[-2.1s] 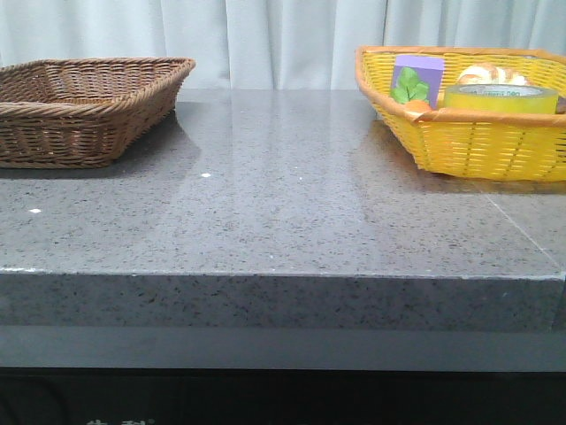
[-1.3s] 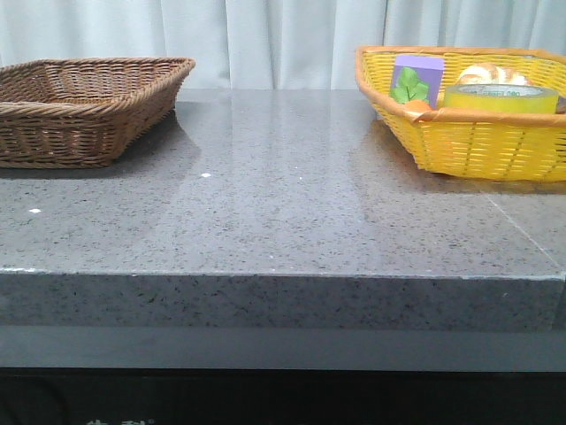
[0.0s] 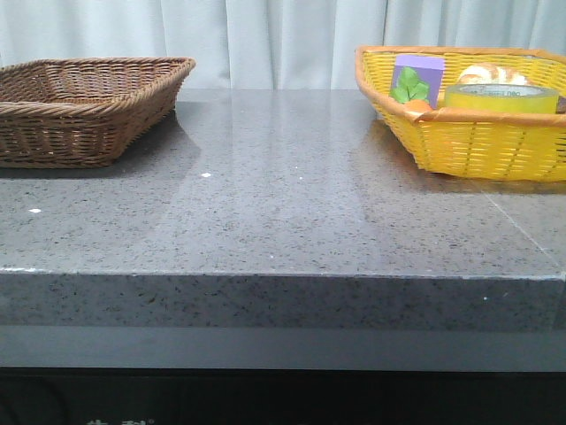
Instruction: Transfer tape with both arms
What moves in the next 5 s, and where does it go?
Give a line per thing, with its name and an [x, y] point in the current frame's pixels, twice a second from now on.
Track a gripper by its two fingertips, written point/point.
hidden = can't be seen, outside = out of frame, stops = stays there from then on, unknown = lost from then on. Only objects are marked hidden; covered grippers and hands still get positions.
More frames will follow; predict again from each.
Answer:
yellow tape roll: [501, 111] [501, 111] [501, 111] [501, 110] [501, 106] [502, 103] [458, 75] [380, 29] [295, 32] [253, 107] [255, 145]
robot's right gripper: outside outside outside outside [530, 65]/outside [519, 125]/[547, 129] [529, 71]/[549, 75] outside [301, 34]/[321, 35] [282, 130]/[301, 126] [274, 136]/[304, 129]

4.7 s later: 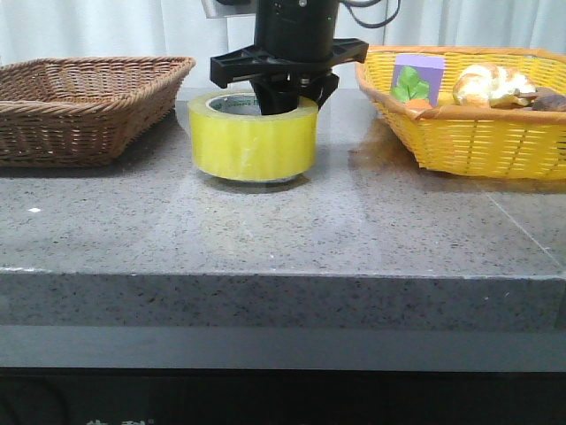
yellow tape roll: [253, 136] [256, 151] [256, 151] [256, 151] [256, 151] [256, 151] [256, 151] [256, 151] [245, 151] [242, 121] [250, 9]
robot's left gripper: outside outside outside outside outside outside [238, 66]/[282, 90] [259, 141]/[299, 167] [265, 155]/[284, 163] [269, 127]/[283, 132] [274, 12]/[289, 15]
robot's right gripper: [282, 139]/[301, 135] [269, 78]/[302, 74] outside outside outside stops

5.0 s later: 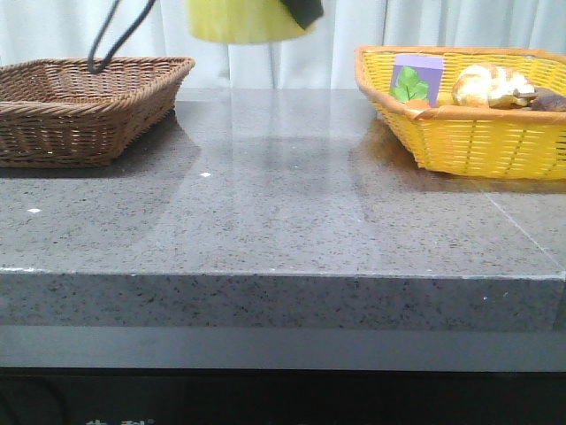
yellow tape roll: [250, 9] [133, 3] [47, 17] [29, 69] [38, 98] [42, 98] [47, 98] stops
robot's left gripper: [274, 12]/[289, 15] outside outside [64, 83]/[78, 84] [67, 101]/[95, 104] [81, 5]/[112, 0] outside outside outside stops

